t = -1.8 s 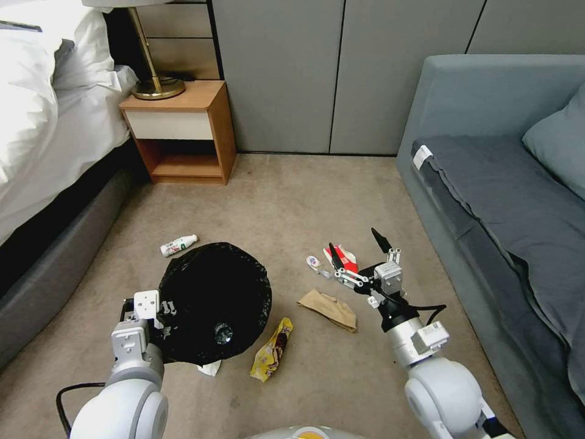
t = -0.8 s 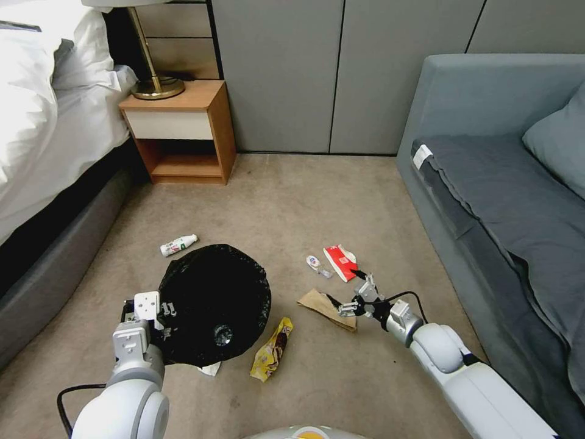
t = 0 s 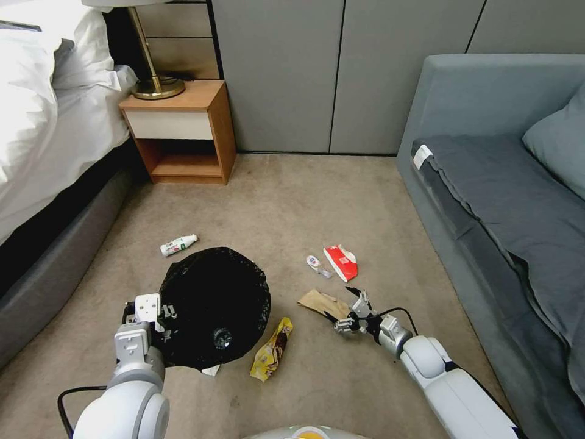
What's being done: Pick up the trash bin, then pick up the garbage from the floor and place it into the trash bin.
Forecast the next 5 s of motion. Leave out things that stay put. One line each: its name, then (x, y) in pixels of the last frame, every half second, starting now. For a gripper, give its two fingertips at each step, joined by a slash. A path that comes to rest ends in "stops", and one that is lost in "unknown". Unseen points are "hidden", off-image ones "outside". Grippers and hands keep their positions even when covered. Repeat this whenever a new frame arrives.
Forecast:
trash bin with black liner: (212, 308) (213, 310) (214, 313) (214, 313) (215, 313) (218, 314) (220, 313) (221, 312) (223, 311) (225, 309) (229, 312)
brown paper bag: (328, 309) (328, 309) (328, 309) (325, 301) (329, 290) (303, 237) (279, 254) (255, 270) (235, 289) (235, 316) (241, 308)
robot's left gripper: (162, 294)/(163, 294) (163, 297)/(164, 296) (164, 300)/(164, 300) (164, 299)/(165, 299) (165, 298)/(166, 298) (169, 298)/(170, 298) (173, 299)/(174, 299) (173, 298)/(174, 298) (173, 296)/(174, 296) (176, 294)/(177, 294) (181, 295)/(182, 295)
robot's right gripper: (345, 288)/(325, 312) (344, 295)/(324, 317) (344, 304)/(327, 322) (340, 302)/(333, 309) (339, 298)/(339, 298) (318, 254)/(318, 254) (254, 272)/(254, 272) (248, 292)/(248, 292) (253, 293)/(250, 299) (254, 289)/(237, 317) (256, 284)/(231, 325)

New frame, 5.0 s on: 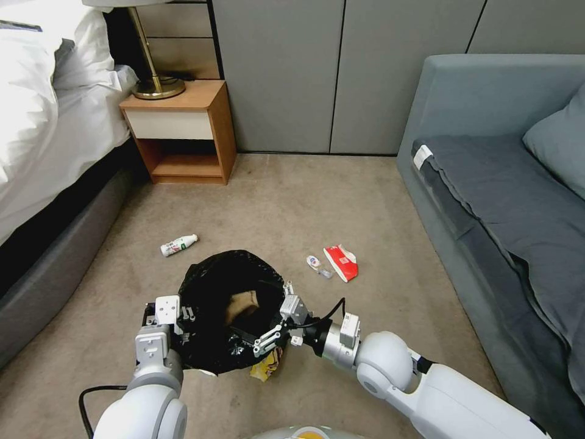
trash bin with black liner: (229, 312) (228, 311) (218, 307) (209, 303) (208, 299) (209, 295) (212, 297) (215, 301) (217, 303) stops
brown paper bag: (241, 308) (239, 311) (232, 307) (225, 303) (224, 299) (225, 295) (227, 297) (229, 302) (230, 305) stops
robot's left gripper: (181, 295)/(182, 295) (179, 296)/(180, 296) (166, 292)/(167, 292) (159, 289)/(160, 289) (160, 288)/(161, 288) (158, 283)/(159, 283) (164, 286)/(165, 286) (166, 290)/(167, 290) (168, 293)/(169, 293) stops
robot's right gripper: (256, 284)/(231, 325) (260, 252)/(230, 295) (346, 198)/(303, 227) (376, 241)/(334, 256) (371, 241)/(331, 256) (320, 308)/(288, 324) (295, 325)/(266, 342) (278, 320)/(248, 335) (280, 329)/(250, 342) (288, 330)/(259, 342) (295, 331)/(268, 341)

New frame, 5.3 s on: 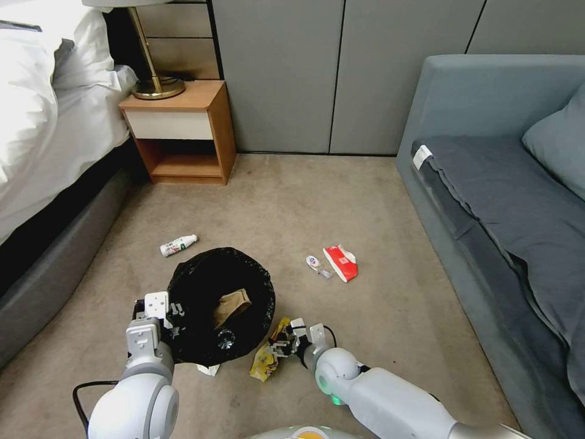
yellow snack wrapper: (271, 350) (277, 345) (285, 341) (288, 330) (290, 296) (294, 246) (280, 231) (246, 276) (237, 301) (222, 326) (214, 338)
robot's left gripper: (170, 294)/(171, 293) (171, 295)/(172, 295) (171, 295)/(172, 294) (171, 294)/(172, 294) (171, 295)/(172, 295) (170, 294)/(171, 294) (177, 295)/(178, 295) stops
robot's right gripper: (295, 333)/(270, 343) (290, 332)/(276, 338) (286, 334)/(286, 334) (286, 330)/(286, 330) (300, 280)/(299, 280) (330, 187)/(330, 187) (275, 211)/(275, 211) (239, 251)/(239, 251) (236, 274)/(230, 282) (242, 276)/(220, 305) (245, 259)/(216, 297)

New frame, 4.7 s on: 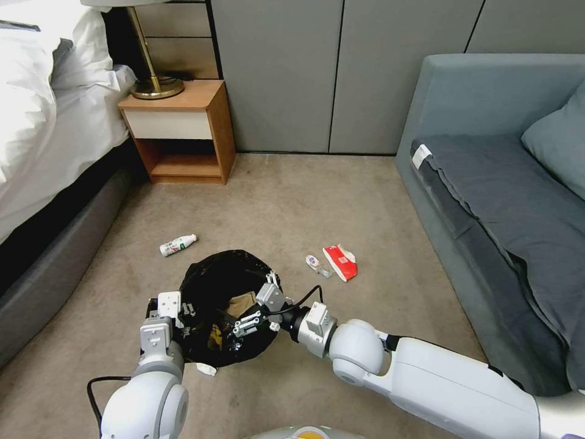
yellow snack wrapper: (216, 337) (212, 339) (210, 339) (209, 339) (209, 338) (209, 338) (209, 338) (209, 338) (207, 341) stops
red and white paper carton: (341, 262) (341, 262) (341, 262) (341, 262) (341, 265) (344, 285) (346, 300) stops
small clear bottle with white label: (318, 266) (318, 266) (318, 266) (318, 266) (318, 269) (319, 290) (320, 305) stops
robot's right gripper: (245, 273)/(218, 310) (268, 201)/(231, 234) (396, 197)/(349, 213) (406, 244)/(361, 254) (409, 239)/(363, 248) (411, 238)/(365, 247) (407, 235)/(362, 248) (405, 221)/(362, 237) (367, 236)/(338, 256) (352, 277)/(330, 299) (359, 295)/(337, 315)

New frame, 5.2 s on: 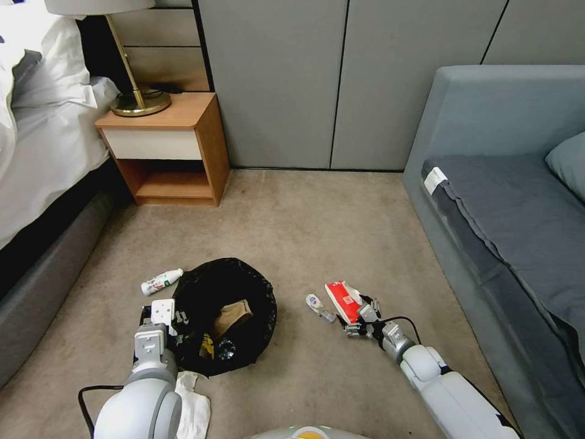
red and white paper carton: (346, 303) (346, 302) (343, 303) (339, 305) (332, 279) (294, 219) (239, 275) (239, 304) (248, 317) (247, 317) (244, 320)
small clear bottle with white label: (320, 307) (320, 309) (317, 315) (312, 322) (312, 322) (312, 322) (312, 322) hidden hidden hidden (312, 322)
robot's right gripper: (359, 295)/(338, 315) (359, 299)/(339, 316) (352, 300)/(344, 307) (349, 302)/(349, 302) (348, 286)/(348, 286) (318, 219)/(318, 219) (253, 280)/(253, 281) (252, 297)/(252, 298) (255, 291)/(242, 312) (260, 274)/(236, 314) (307, 197)/(267, 233)

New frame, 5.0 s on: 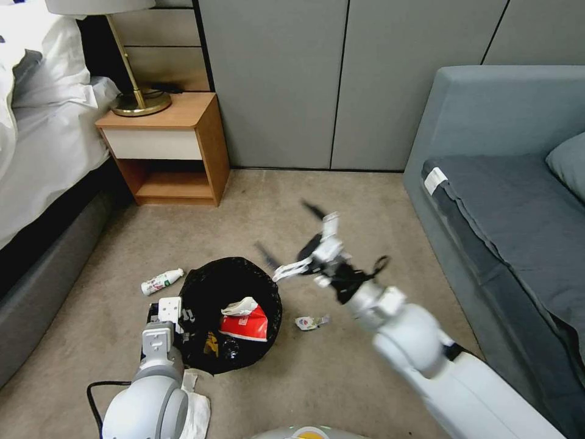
small clear bottle with white label: (312, 322) (312, 322) (312, 322) (312, 322) (312, 322) (312, 322) (311, 320) (311, 318) (310, 314) (306, 280) (299, 233)
robot's right gripper: (307, 197)/(267, 233) (385, 235)/(341, 256) (382, 248)/(341, 266) (344, 271)/(321, 300) (323, 302)/(313, 334) (308, 308)/(300, 341) (312, 301)/(304, 332) (309, 308)/(303, 325) (305, 314)/(305, 314) (306, 303)/(306, 303) (292, 219)/(292, 219)

